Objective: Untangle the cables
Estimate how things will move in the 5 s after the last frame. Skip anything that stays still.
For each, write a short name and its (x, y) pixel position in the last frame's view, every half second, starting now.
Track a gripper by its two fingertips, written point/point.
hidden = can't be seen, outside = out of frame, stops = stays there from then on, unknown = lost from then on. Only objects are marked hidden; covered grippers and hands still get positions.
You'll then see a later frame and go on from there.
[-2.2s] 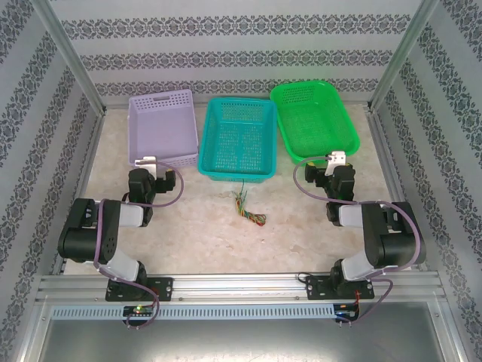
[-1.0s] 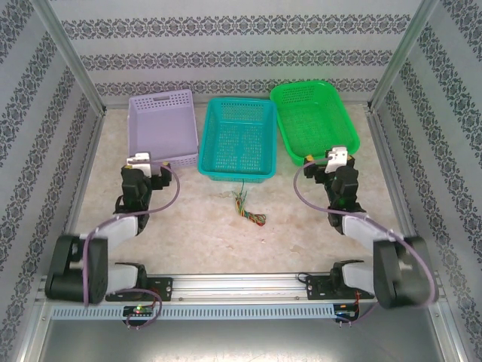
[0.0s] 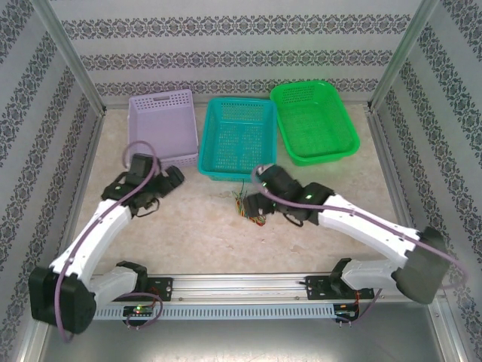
multicoloured cable bundle: (247, 209) (247, 209) (243, 208) (233, 203) (227, 194) (226, 193) (226, 191) (225, 190) (220, 183) (210, 173) (203, 171)
red cable: (249, 213) (249, 213) hidden (235, 205) (228, 197) (227, 198) (228, 198) (226, 196) (221, 188) (213, 177) (207, 175)
robot's left gripper: (156, 193)/(178, 177) (175, 208)/(197, 194) (175, 209)/(197, 195) (186, 193)/(204, 181) (203, 201)/(222, 183) (203, 195)/(220, 177) (211, 188)/(231, 185) (218, 186)/(226, 187) (216, 177)/(218, 177) (201, 161)/(203, 159) (199, 171)/(201, 168)
robot's right gripper: (250, 201)/(275, 193) (255, 226)/(273, 214) (251, 228)/(258, 223) (248, 218)/(250, 216) (242, 211)/(244, 209) (233, 212)/(234, 212) (228, 207)/(230, 207) (226, 207)/(228, 207) (224, 200)/(225, 201) (226, 187)/(244, 174) (214, 190)/(221, 161)

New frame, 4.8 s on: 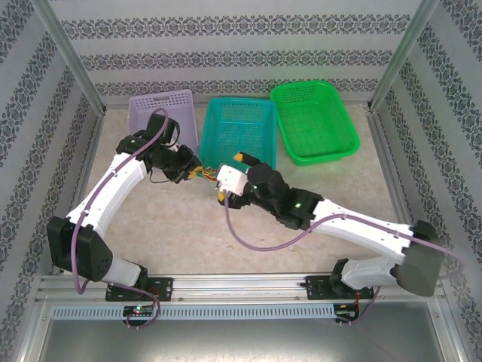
multicoloured cable bundle: (203, 171) (203, 172) hidden (208, 168) (209, 165) (211, 164) (214, 163) (209, 167) (212, 165) (202, 164) (199, 180)
red cable: (208, 175) (206, 175) hidden (210, 169) (212, 166) (213, 163) (213, 161) (210, 167) (214, 167) (204, 167) (201, 183)
robot's left gripper: (198, 171)/(200, 169) (199, 172)/(201, 170) (199, 170)/(201, 167) (205, 163)/(207, 161) (204, 164)/(206, 161) (204, 163)/(206, 161) (194, 179)/(196, 148) (209, 178)/(207, 154) (209, 151)/(209, 149) (198, 141)/(199, 139) (189, 169)/(190, 167)
robot's right gripper: (221, 189)/(235, 161) (207, 182)/(208, 164) (209, 175)/(210, 172) (213, 173)/(216, 170) (216, 188)/(226, 162) (216, 166)/(217, 164) (221, 172)/(222, 169) (215, 178)/(217, 176) (217, 178)/(218, 177) (212, 173)/(219, 177) (207, 182)/(226, 154)

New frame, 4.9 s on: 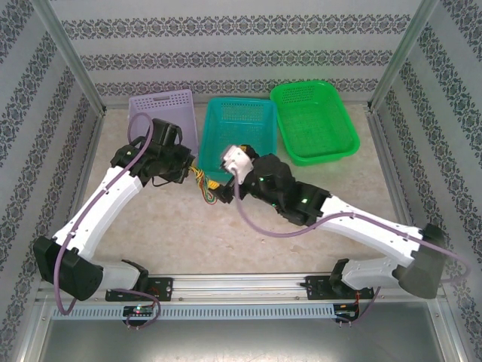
multicoloured cable bundle: (200, 179) (196, 180) (196, 177) (202, 161) (203, 165) (204, 170) (204, 169) (200, 170) (193, 176) (193, 173) (210, 159)
red cable: (202, 183) (198, 183) (198, 179) (208, 168) (209, 173) (211, 178) (213, 179) (206, 183) (194, 192) (200, 186) (216, 168)
robot's left gripper: (191, 165)/(192, 162) (185, 172)/(186, 169) (185, 172)/(186, 169) (188, 152)/(189, 149) (182, 147)/(189, 131) (195, 176)/(202, 148) (201, 168)/(201, 166) (182, 160)/(182, 158) (178, 169)/(179, 167) (179, 168)/(179, 166) (197, 149)/(198, 147)
robot's right gripper: (212, 180)/(232, 154) (194, 193)/(210, 165) (198, 182)/(206, 170) (203, 170)/(205, 168) (208, 171)/(209, 171) (209, 176)/(211, 174) (209, 181)/(211, 179) (216, 179)/(225, 175) (194, 199)/(205, 176) (203, 176)/(204, 174) (219, 163)/(220, 163)

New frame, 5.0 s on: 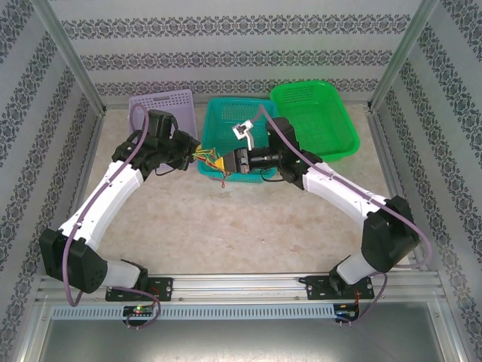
multicoloured cable bundle: (210, 159) (196, 164) (196, 162) (193, 162) (194, 161) (198, 160) (202, 159) (206, 157) (197, 156) (197, 154) (201, 154)
red cable: (216, 168) (207, 179) (203, 177) (197, 177) (197, 179) (200, 178) (202, 176) (204, 175) (195, 171) (196, 172) (202, 171)
robot's left gripper: (197, 149)/(198, 147) (181, 157)/(182, 155) (182, 157)/(183, 155) (190, 156)/(191, 154) (180, 148)/(181, 146) (184, 149)/(185, 147) (188, 152)/(189, 150) (201, 143)/(203, 142) (189, 137)/(191, 135) (195, 135)/(196, 133) (197, 134)/(198, 133)
robot's right gripper: (219, 163)/(219, 163) (210, 175)/(223, 163) (204, 163)/(205, 163) (218, 167)/(219, 167) (215, 167)/(225, 167) (198, 154)/(210, 159) (206, 159)/(207, 160) (218, 156)/(219, 156) (226, 176)/(239, 167) (202, 162)/(214, 161) (200, 157)/(202, 157)

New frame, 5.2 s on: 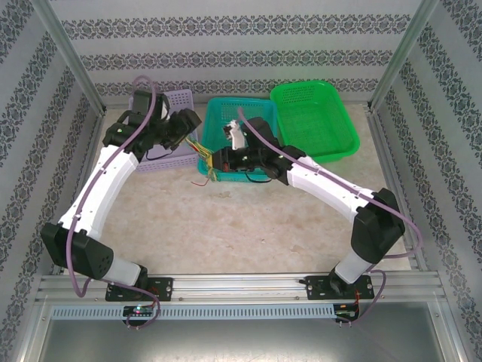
multicoloured cable bundle: (203, 155) (223, 156) (248, 181) (274, 206) (284, 216) stops
red cable: (204, 170) (222, 209) (222, 209) (222, 209) (222, 209) (222, 209) (220, 203) (217, 194) (214, 185) (219, 156) (226, 128)
robot's left gripper: (186, 135)/(198, 123) (188, 146)/(190, 143) (192, 200)/(198, 190) (205, 211)/(208, 201) (174, 205)/(177, 193) (165, 213)/(169, 201) (166, 213)/(171, 201) (180, 204)/(188, 186) (195, 186)/(195, 183) (202, 190)/(202, 189) (193, 205)/(191, 185)
robot's right gripper: (211, 161)/(211, 162) (231, 163)/(231, 163) (283, 190)/(284, 190) (291, 209)/(302, 213) (233, 208)/(248, 196) (226, 213)/(236, 199) (228, 208)/(229, 207) (223, 184)/(223, 183) (217, 176)/(217, 175) (220, 155)/(220, 155) (236, 122)/(237, 122)

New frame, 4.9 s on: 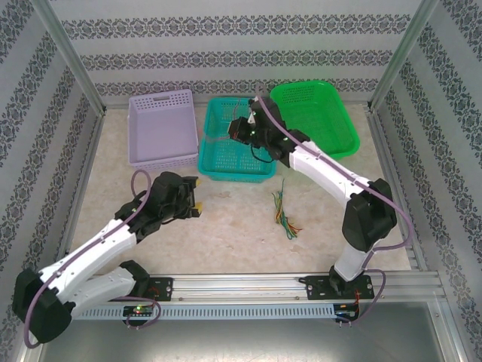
multicoloured cable bundle: (284, 216) (284, 216) (284, 216) (284, 216) (284, 216) (284, 216) (283, 213) (274, 183) (265, 179) stops
red cable: (224, 129) (234, 123) (236, 153) (236, 153) (236, 153) (236, 153) (236, 153) hidden (236, 153) stops
robot's left gripper: (200, 202)/(199, 183) (170, 217)/(174, 196) (200, 196)/(214, 182) (230, 195)/(244, 189) (232, 196)/(246, 191) (232, 196)/(246, 191) (231, 195)/(245, 190) (253, 169)/(263, 165) (253, 174)/(263, 173) (257, 172)/(266, 171) (255, 169)/(255, 169)
robot's right gripper: (230, 129)/(231, 129) (247, 119)/(248, 119) (267, 149)/(280, 151) (279, 213)/(293, 217) (279, 210)/(292, 212) (283, 219)/(294, 220) (284, 217)/(285, 217) (274, 187)/(274, 187) (262, 183)/(262, 183) (263, 183)/(264, 183) (266, 177)/(266, 177)

